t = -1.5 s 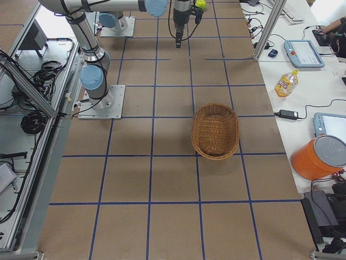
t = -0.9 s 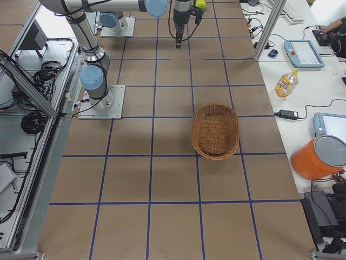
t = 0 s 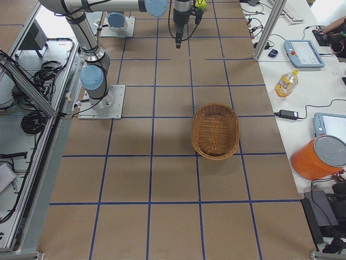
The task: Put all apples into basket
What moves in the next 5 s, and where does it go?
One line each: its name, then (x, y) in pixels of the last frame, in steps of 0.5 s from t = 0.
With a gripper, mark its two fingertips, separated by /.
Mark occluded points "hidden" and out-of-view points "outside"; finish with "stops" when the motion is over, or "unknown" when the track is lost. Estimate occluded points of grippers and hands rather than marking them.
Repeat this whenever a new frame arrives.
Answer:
red apple: hidden hidden hidden hidden hidden (186, 36) (185, 50) (185, 57) stops
robot's left gripper: (186, 7)/(185, 14) (184, 15)/(182, 22) (180, 18)/(179, 24) (179, 18)/(178, 24) (185, 17)/(185, 23) (185, 37)/(187, 42) (183, 49)/(185, 55) (185, 48)/(187, 55) (188, 25)/(189, 32) outside/(187, 6) outside
robot's right gripper: (180, 38)/(178, 48) (180, 38)/(178, 48) (180, 37)/(178, 48) (180, 37)/(178, 48) (180, 38)/(178, 48) (180, 38)/(177, 48) (179, 38)/(177, 48) (180, 38)/(178, 49) (187, 44)/(185, 55) (192, 47)/(191, 57) (191, 44)/(190, 54)

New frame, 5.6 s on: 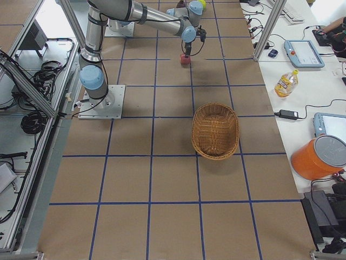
red apple: (185, 60) (186, 58) (187, 56) (188, 55) (197, 70) (207, 85) (212, 105) (214, 126) (216, 144) (220, 148) (220, 148)
dark maroon apple: hidden hidden hidden (184, 3) hidden hidden hidden hidden (187, 56) stops
robot's left gripper: outside/(182, 2) (183, 2)/(182, 7) (181, 4)/(180, 9) outside/(184, 4) (191, 7)/(190, 13) (188, 34)/(188, 41) (185, 51)/(186, 57) (187, 48)/(189, 55) (192, 20)/(194, 27) outside/(196, 4) outside/(196, 3)
robot's right gripper: (186, 48)/(186, 57) (185, 52)/(185, 61) (184, 55)/(185, 62) (188, 49)/(188, 57) (200, 49)/(199, 57) (210, 73)/(209, 83) (208, 104)/(210, 116) (212, 133)/(215, 145) (214, 135)/(218, 149) (215, 119)/(218, 133) (213, 74)/(212, 85)

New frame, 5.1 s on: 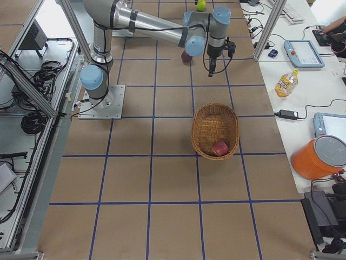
dark maroon apple: (187, 56) (187, 56) (187, 56) (187, 56) (187, 56) (189, 54) (192, 52) (197, 56) (209, 78) (212, 104) (213, 123)
green apple: (201, 5) (201, 5) (201, 5) (201, 5) (201, 5) hidden hidden hidden hidden hidden (194, 56)
robot's left gripper: outside/(197, 3) outside/(200, 3) outside/(201, 4) (202, 1)/(200, 6) (202, 1)/(200, 7) outside/(202, 1) outside/(199, 4) (194, 12)/(195, 18) (195, 31)/(196, 38) (193, 48)/(195, 55) (194, 51)/(195, 59)
robot's right gripper: (211, 65)/(210, 76) (199, 45)/(197, 55) (192, 44)/(191, 54) (190, 47)/(188, 56) (188, 48)/(186, 57) (187, 51)/(186, 60) (189, 49)/(188, 57) (199, 48)/(196, 57) (210, 74)/(209, 84) (211, 101)/(213, 112) (213, 121)/(215, 132)

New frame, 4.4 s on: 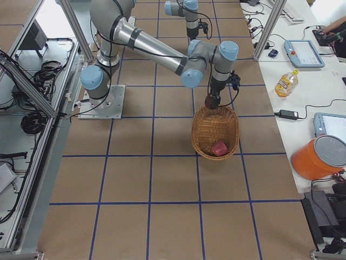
dark maroon apple: (212, 102) (213, 121) (214, 132) stops
robot's left gripper: (193, 47)/(195, 54) (193, 51)/(195, 59) (198, 43)/(199, 50) (197, 13)/(198, 20) outside outside outside outside outside outside outside
robot's right gripper: (211, 98)/(212, 109) (212, 119)/(215, 130) (213, 129)/(215, 141) (212, 117)/(215, 130) (215, 84)/(216, 95) (210, 58)/(207, 68) (203, 49)/(199, 58) (196, 50)/(193, 58) (195, 50)/(192, 59) stops

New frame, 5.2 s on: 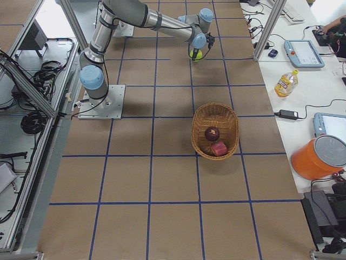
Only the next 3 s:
green apple: (196, 55) (206, 57) (213, 66) (216, 85) (219, 104) (220, 113) (220, 117)
robot's right gripper: (195, 52)/(193, 60) (205, 48)/(202, 56) (215, 66)/(212, 75) (216, 92)/(216, 103) (218, 104)/(219, 115) (216, 108)/(217, 120) (207, 97)/(207, 110)

